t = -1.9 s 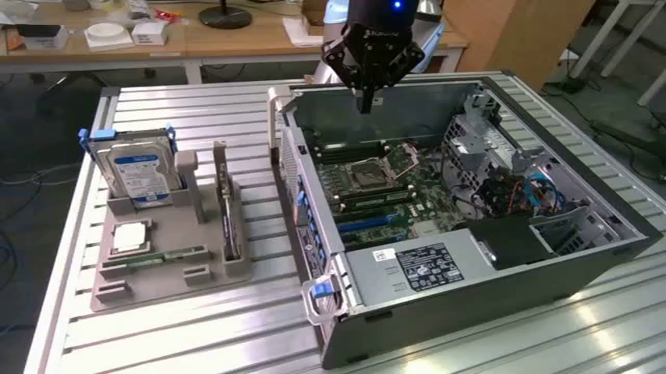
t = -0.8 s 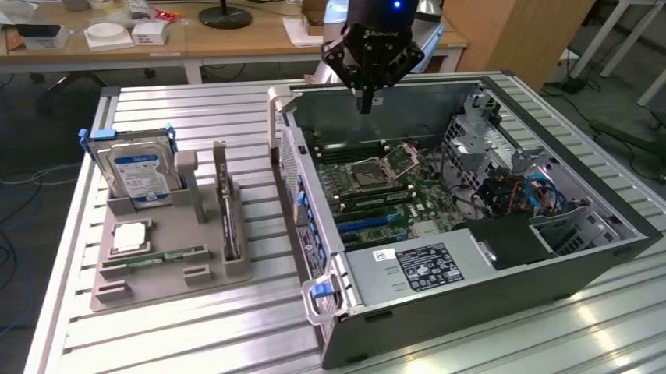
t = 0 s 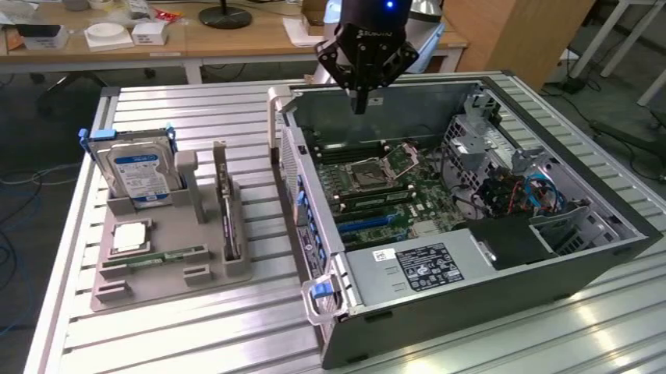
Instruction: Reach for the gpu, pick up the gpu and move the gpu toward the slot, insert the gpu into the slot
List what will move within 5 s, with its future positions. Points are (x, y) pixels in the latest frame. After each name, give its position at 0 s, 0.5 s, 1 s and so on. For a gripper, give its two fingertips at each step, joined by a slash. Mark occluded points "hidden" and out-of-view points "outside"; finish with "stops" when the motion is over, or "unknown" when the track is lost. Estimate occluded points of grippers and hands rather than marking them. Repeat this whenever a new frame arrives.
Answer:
gripper: (356, 113)/(356, 113) (351, 113)/(351, 113) (345, 114)/(345, 114) (339, 114)/(339, 114) (334, 115)/(334, 115) (327, 115)/(327, 115) (320, 116)/(320, 116) (314, 116)/(314, 116) (309, 117)/(309, 117) (304, 117)/(303, 117) (299, 118)/(299, 118)

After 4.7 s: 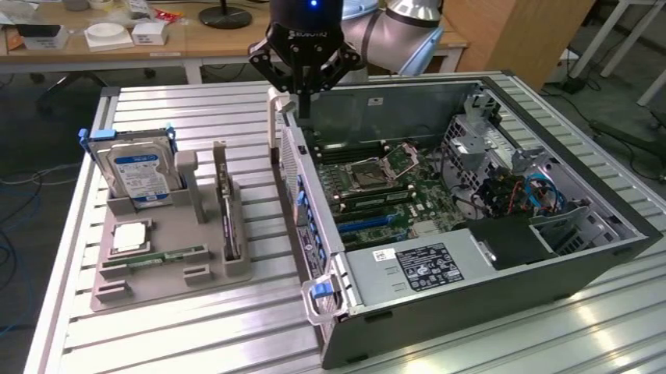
gripper: (302, 117)/(302, 117) (297, 118)/(297, 118) (291, 118)/(291, 118) (286, 119)/(286, 119) (280, 119)/(279, 119) (272, 120)/(271, 120) (261, 121)/(261, 121) (251, 122)/(251, 122) (242, 123)/(241, 123) (233, 123)/(233, 123) (223, 124)/(223, 124)

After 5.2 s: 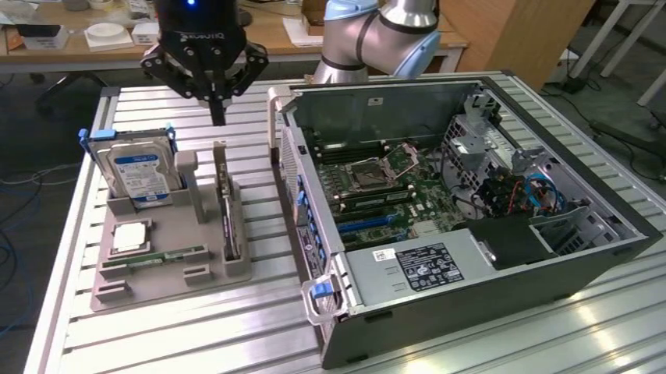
gripper: (219, 125)/(219, 125) (207, 126)/(207, 126) (201, 126)/(201, 126) (201, 126)/(201, 126) (201, 126)/(201, 126) (210, 126)/(192, 127) (215, 125)/(186, 127) (217, 125)/(184, 128) (218, 140)/(186, 143) (219, 146)/(187, 150) (220, 153)/(188, 157)

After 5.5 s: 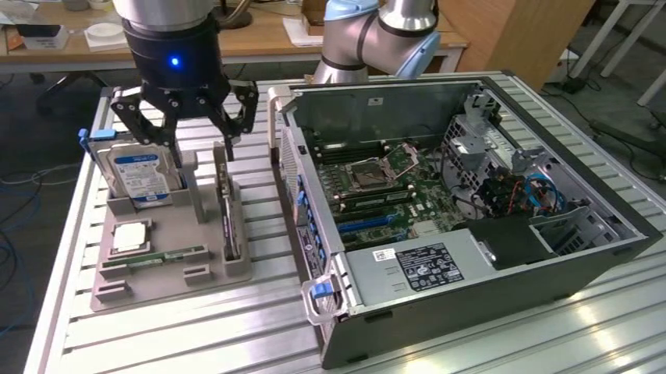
gripper: (226, 161)/(184, 167) (232, 165)/(180, 172) (233, 170)/(182, 177) (234, 170)/(185, 176) (235, 174)/(187, 181) (236, 179)/(188, 185) (237, 183)/(190, 190) (242, 188)/(196, 195) (242, 193)/(197, 200) (243, 197)/(198, 204) (243, 201)/(199, 208)

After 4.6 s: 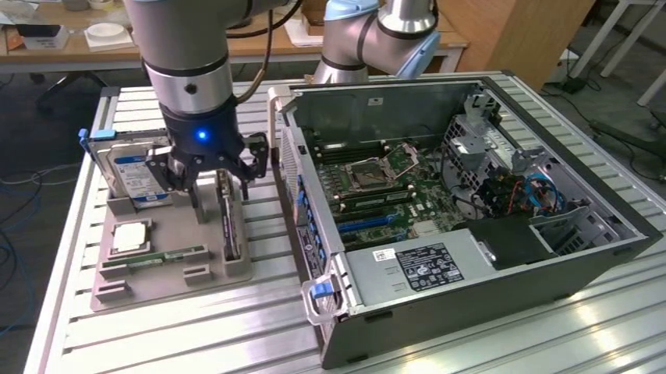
gripper: (243, 198)/(198, 205) (243, 202)/(199, 209) (244, 206)/(201, 213) (244, 208)/(202, 215) (244, 211)/(202, 218) (245, 213)/(204, 220) (245, 216)/(205, 223) (245, 216)/(205, 223) (245, 216)/(205, 223) (242, 217)/(209, 223) (240, 218)/(211, 223)

